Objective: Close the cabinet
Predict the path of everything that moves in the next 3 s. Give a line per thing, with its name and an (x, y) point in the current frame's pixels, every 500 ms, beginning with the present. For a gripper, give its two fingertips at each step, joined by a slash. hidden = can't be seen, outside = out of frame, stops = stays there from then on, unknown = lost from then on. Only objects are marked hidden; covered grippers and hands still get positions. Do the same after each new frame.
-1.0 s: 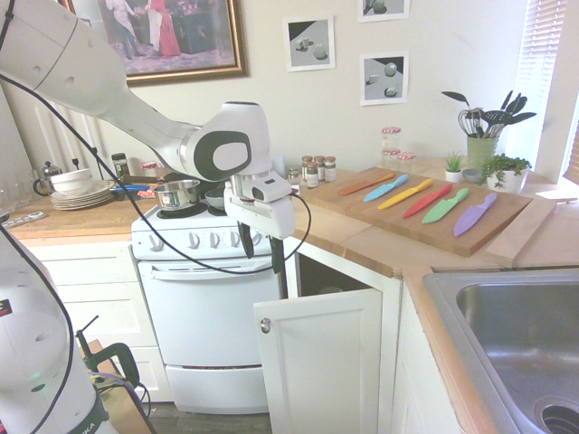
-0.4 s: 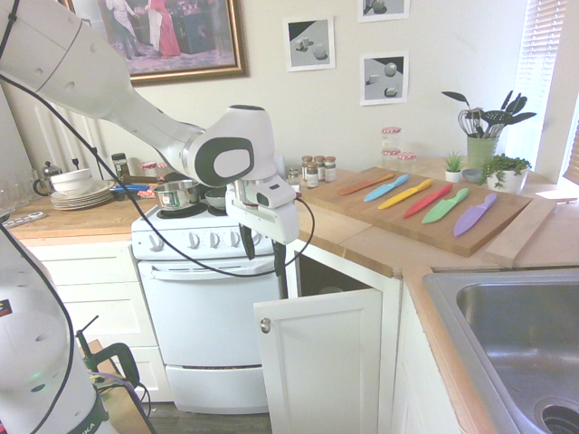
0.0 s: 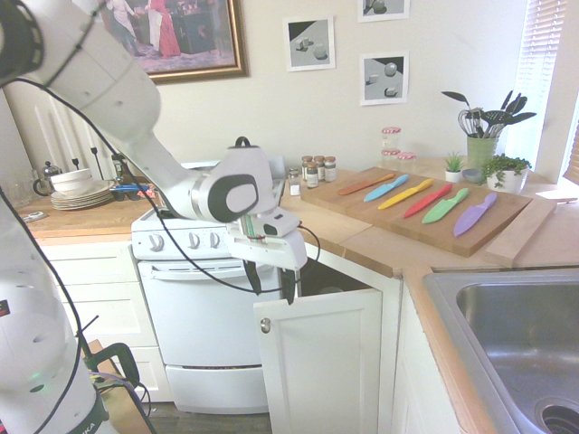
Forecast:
robot gripper: (258, 295)/(290, 305) (274, 319)/(308, 326) (283, 320)/(311, 326) (285, 319)/(304, 323) (287, 318)/(297, 320) (289, 309)/(294, 310) (291, 291)/(295, 292)

